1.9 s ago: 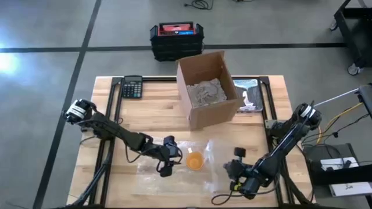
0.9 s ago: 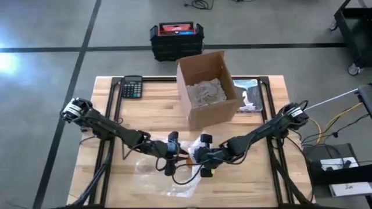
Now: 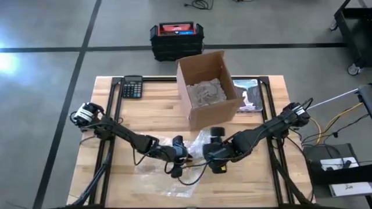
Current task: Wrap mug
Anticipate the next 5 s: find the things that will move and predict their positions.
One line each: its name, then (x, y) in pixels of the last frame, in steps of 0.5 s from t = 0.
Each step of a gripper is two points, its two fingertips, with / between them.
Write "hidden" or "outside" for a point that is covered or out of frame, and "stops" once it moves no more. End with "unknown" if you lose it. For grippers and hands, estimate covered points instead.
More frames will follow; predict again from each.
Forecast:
clear bubble wrap sheet: (172, 164) (170, 166) (172, 166) (170, 166) (169, 167) (170, 167) (172, 167) (175, 166) (177, 165) (180, 164) (183, 163)
left gripper: (193, 160)/(193, 157) (193, 161)/(193, 158) (192, 161)/(193, 158) (192, 162)/(193, 157) (192, 162)/(192, 157) (184, 163)/(184, 157) (173, 165)/(174, 158) (166, 167)/(167, 162) (159, 169)/(160, 166) (167, 166)/(168, 163) (179, 162)/(180, 159)
right gripper: (202, 159)/(202, 149) (195, 165)/(195, 154) (189, 164)/(190, 160) (190, 160)/(191, 157) (189, 160)/(189, 156) stops

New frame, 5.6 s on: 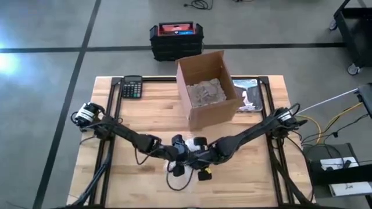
clear bubble wrap sheet: (186, 162) (187, 163) (188, 163) (189, 164) (188, 164) (189, 164) (192, 164) (192, 162) (193, 162) stops
left gripper: (194, 156)/(194, 154) (195, 157)/(195, 155) (195, 158)/(195, 155) (196, 158)/(196, 156) (189, 160)/(189, 157) (176, 167)/(176, 162) (189, 162)/(190, 159) (192, 160)/(192, 158) (188, 164)/(189, 161) (187, 159)/(187, 156) (189, 157)/(189, 155)

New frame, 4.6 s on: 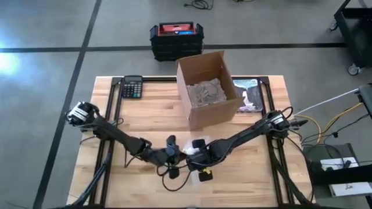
left gripper: (187, 157)/(187, 154) (189, 157)/(189, 155) (192, 157)/(192, 155) (192, 158)/(192, 156) (193, 158)/(193, 156) (192, 159)/(192, 157) (191, 162)/(191, 160) (191, 164)/(191, 162) (191, 164)/(191, 162) (189, 157)/(189, 154) (191, 149)/(191, 147)
right gripper: (187, 162)/(187, 158) (187, 161)/(187, 158) (187, 161)/(187, 157) (192, 159)/(191, 154) (197, 160)/(196, 152) (193, 162)/(193, 154) (189, 162)/(189, 156) stops

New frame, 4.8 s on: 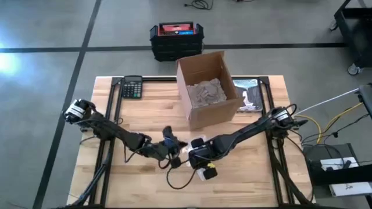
left gripper: (188, 145)/(188, 143) (195, 156)/(195, 152) (196, 157)/(196, 154) (196, 158)/(196, 155) stops
right gripper: (189, 160)/(188, 156) (191, 161)/(189, 157) (193, 158)/(192, 150) (193, 158)/(192, 149) (191, 160)/(190, 152) (190, 163)/(188, 154) (189, 161)/(188, 153) (189, 158)/(189, 151) (193, 160)/(192, 151) (197, 166)/(195, 157) (197, 165)/(196, 159)

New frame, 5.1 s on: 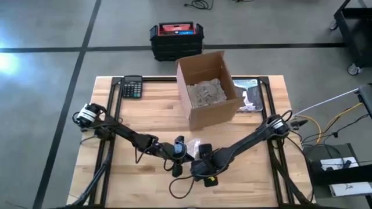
orange mug: hidden (198, 156) (201, 104) hidden hidden hidden (197, 96) stops
clear bubble wrap sheet: (196, 156) (198, 153) (201, 98) (204, 77) (201, 83) (198, 90) (195, 92) stops
left gripper: (195, 160)/(195, 158) (188, 161)/(188, 158) (178, 153)/(177, 151) (173, 150)/(173, 148) (173, 150)/(173, 149) (172, 148)/(171, 147) (165, 139)/(165, 138) (159, 133)/(159, 131) (155, 129)/(155, 127) (154, 126)/(154, 125) (150, 124)/(150, 123)
right gripper: (196, 164)/(196, 158) (201, 163)/(199, 156) (201, 119)/(200, 113) (200, 89)/(199, 82) (195, 85)/(194, 79) (197, 90)/(196, 82) (217, 92)/(218, 81) (228, 108)/(229, 103) (234, 115)/(234, 113) (234, 117)/(234, 115) (234, 118)/(234, 117)

